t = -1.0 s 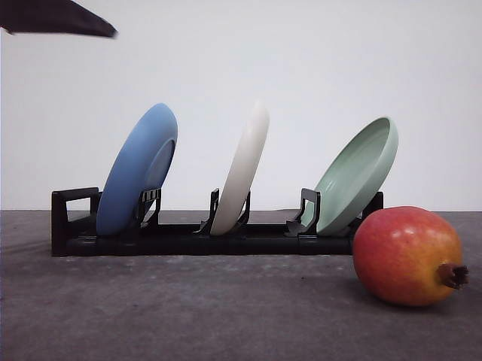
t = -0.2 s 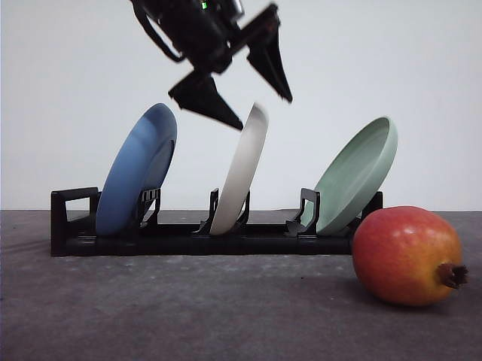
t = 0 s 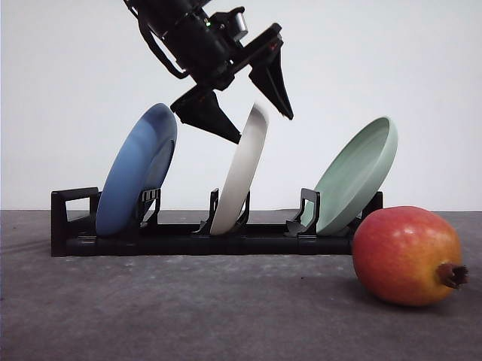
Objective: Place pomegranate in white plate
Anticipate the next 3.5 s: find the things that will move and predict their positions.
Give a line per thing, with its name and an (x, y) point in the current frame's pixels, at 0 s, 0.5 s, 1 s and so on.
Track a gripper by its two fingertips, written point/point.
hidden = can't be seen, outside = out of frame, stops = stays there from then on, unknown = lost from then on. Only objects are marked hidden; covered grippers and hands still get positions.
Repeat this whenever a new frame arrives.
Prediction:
white plate: (241, 168) (240, 168) (252, 96) (185, 52) (138, 150) (127, 244) (132, 271) (136, 299)
robot's left gripper: (262, 142)/(292, 124) (281, 133)/(281, 133) (288, 43)/(288, 43) outside (163, 106)/(163, 106) (184, 266)/(184, 266) (193, 290)/(210, 316) (191, 262)/(233, 314)

